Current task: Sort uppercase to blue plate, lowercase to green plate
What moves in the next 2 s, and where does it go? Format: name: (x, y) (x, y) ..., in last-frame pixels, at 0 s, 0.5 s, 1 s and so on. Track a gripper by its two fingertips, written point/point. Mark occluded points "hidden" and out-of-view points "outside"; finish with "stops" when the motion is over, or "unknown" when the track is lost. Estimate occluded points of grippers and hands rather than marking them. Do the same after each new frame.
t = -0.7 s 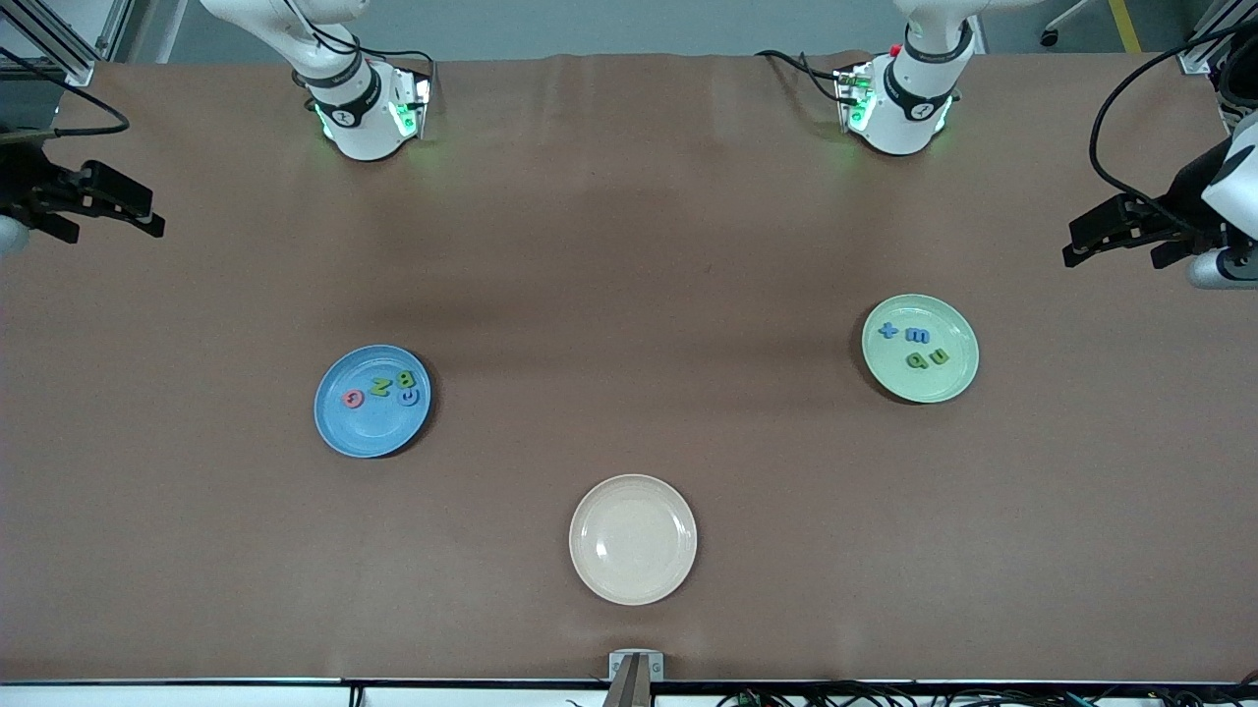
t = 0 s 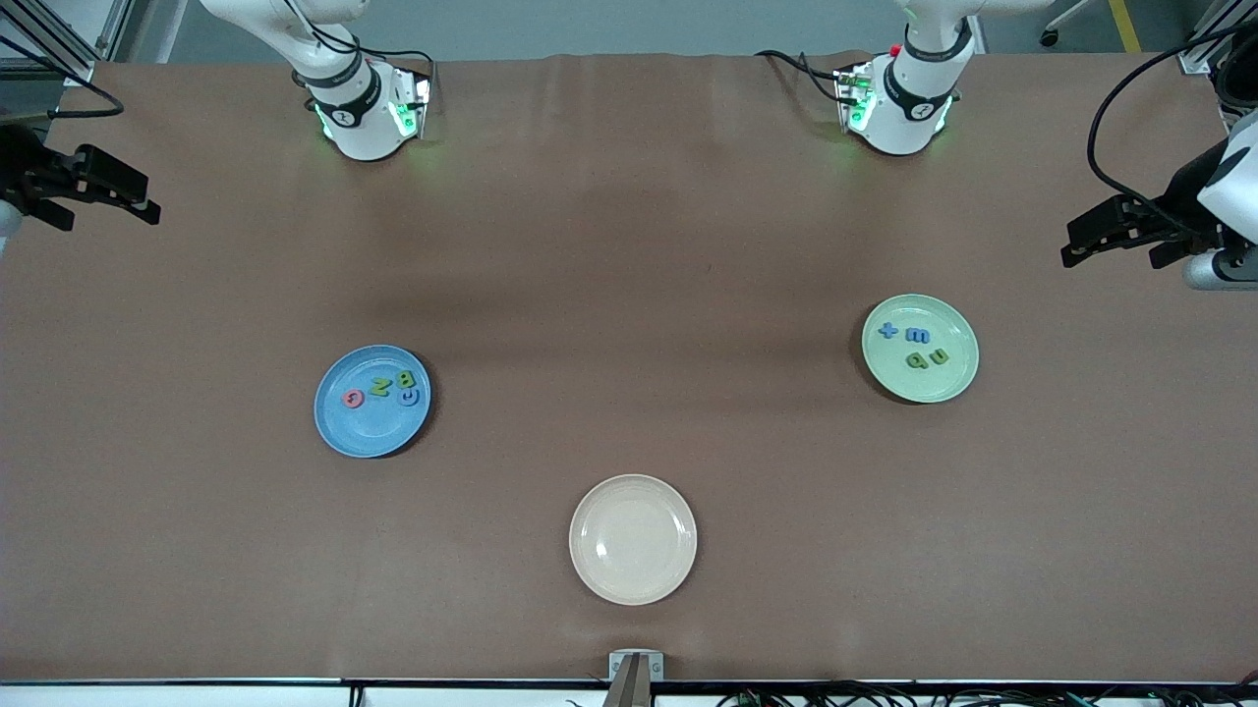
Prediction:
robot's left gripper: (1066, 262)/(1147, 262) (1070, 262)/(1151, 262) (1083, 244)/(1166, 244) (1094, 226)/(1181, 226) (1094, 227)/(1180, 227)

